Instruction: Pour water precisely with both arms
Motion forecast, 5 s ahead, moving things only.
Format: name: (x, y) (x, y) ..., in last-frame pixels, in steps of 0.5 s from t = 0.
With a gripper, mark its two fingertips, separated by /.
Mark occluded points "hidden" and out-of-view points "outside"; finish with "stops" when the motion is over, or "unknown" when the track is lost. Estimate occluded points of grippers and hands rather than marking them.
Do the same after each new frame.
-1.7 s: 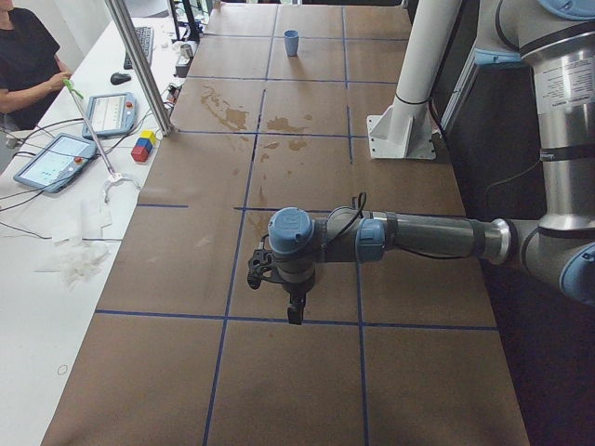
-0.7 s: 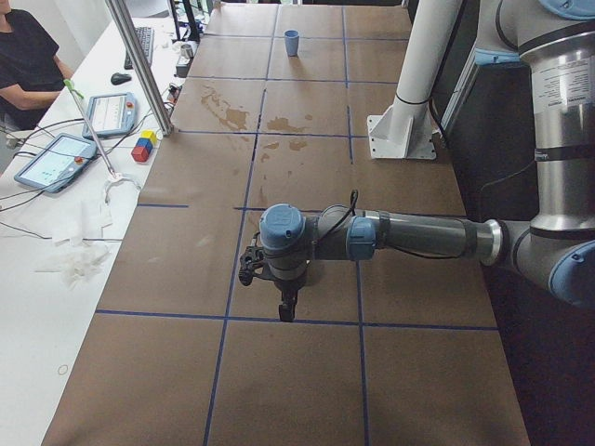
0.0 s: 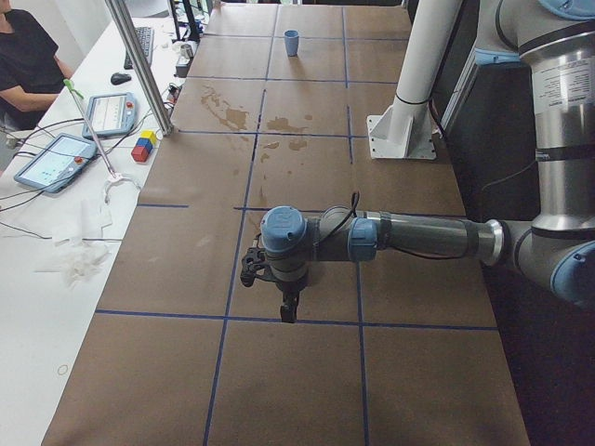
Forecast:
light green bowl: hidden hidden (297, 258) hidden hidden hidden hidden hidden hidden hidden (290, 131)
robot's left gripper: (293, 316)/(299, 283) (294, 300)/(299, 268) (293, 289)/(296, 260) (294, 287)/(294, 260) (293, 284)/(294, 260) (292, 274)/(292, 268) (286, 254)/(286, 253) (285, 208)/(285, 207) (295, 170)/(295, 169) (292, 151)/(292, 150) (289, 142)/(289, 141)

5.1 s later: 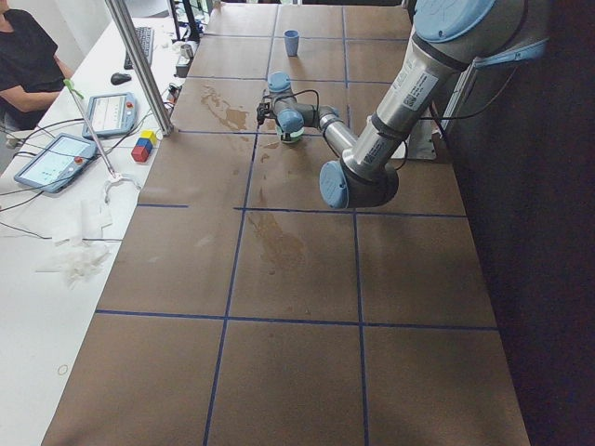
robot's left gripper: (290, 141)/(290, 141) (291, 141)/(291, 140) (290, 141)/(291, 137) (290, 142)/(291, 133) (285, 134)/(287, 120) (282, 129)/(284, 112) stops
robot's right gripper: (317, 4)/outside (317, 4)/outside (317, 4)/outside (317, 4)/outside (315, 5)/outside (316, 10)/(310, 6) (316, 25)/(310, 19) (315, 31)/(309, 24) (313, 30)/(308, 23) (310, 28)/(305, 21) (307, 28)/(303, 20)

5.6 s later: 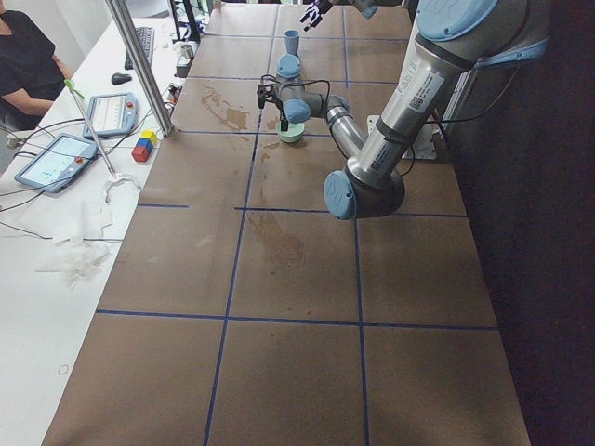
robot's right gripper: (304, 31)/(301, 23) (303, 35)/(301, 26) (304, 40)/(302, 30) (303, 42)/(301, 32) (301, 44)/(300, 34) (300, 47)/(299, 36) (299, 48)/(298, 38) (298, 47)/(297, 37) (294, 48)/(294, 38) stops

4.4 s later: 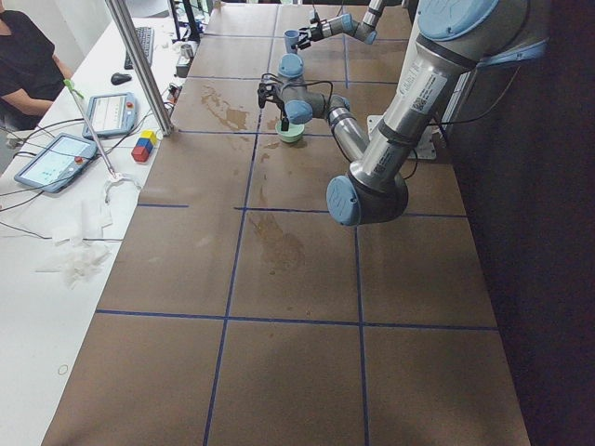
blue cup: (291, 43) (291, 43) (288, 42) (283, 40) (276, 43) (271, 47) hidden hidden hidden hidden hidden
robot's left gripper: (285, 130)/(285, 111) (285, 130)/(285, 110) (284, 130)/(285, 110) (285, 129)/(285, 109) (285, 129)/(285, 109) (285, 129)/(285, 109) (283, 129)/(283, 109) (278, 125)/(279, 105) (275, 121)/(276, 100) stops
robot's right gripper: (293, 48)/(293, 38) (291, 46)/(291, 36) (289, 47)/(289, 38) (282, 46)/(282, 37) (274, 48)/(272, 38) (267, 58)/(264, 48) (267, 77)/(264, 67) (275, 93)/(271, 81) (280, 99)/(273, 83) (284, 102)/(277, 86) (286, 105)/(278, 88)

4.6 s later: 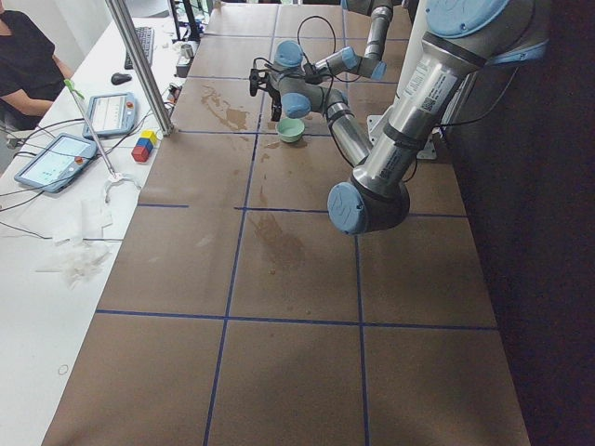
robot's right gripper: (285, 103)/(277, 87) (286, 105)/(278, 88) (287, 105)/(279, 90) (288, 106)/(280, 90) (288, 105)/(280, 91) (287, 105)/(280, 90) (287, 104)/(280, 88) (287, 100)/(282, 85) (291, 83)/(287, 73) (293, 62)/(291, 54) (296, 44)/(296, 36)

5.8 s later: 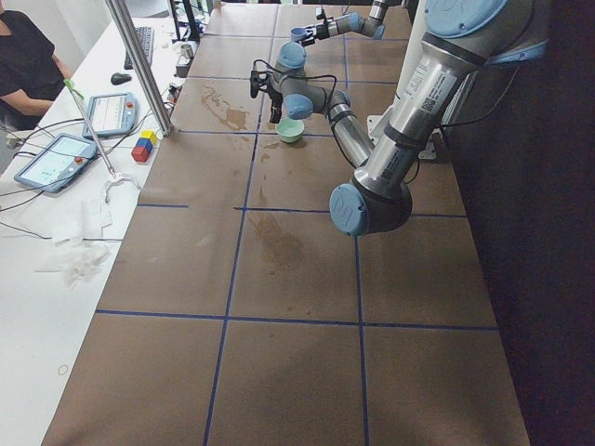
robot's left gripper: (273, 122)/(273, 101) (273, 121)/(273, 100) (273, 121)/(273, 99) (273, 120)/(273, 99) (273, 121)/(274, 99) (273, 121)/(274, 99) (273, 121)/(274, 99) (273, 120)/(273, 99) (273, 120)/(274, 98) (275, 123)/(275, 102) (284, 132)/(283, 112)
robot's right gripper: (295, 44)/(296, 37) (294, 48)/(295, 40) (294, 49)/(295, 41) (294, 51)/(294, 43) (293, 52)/(294, 44) (294, 52)/(295, 43) (294, 51)/(294, 42) (292, 46)/(293, 37) (290, 41)/(291, 32) (287, 36)/(288, 27) (277, 27)/(277, 18)

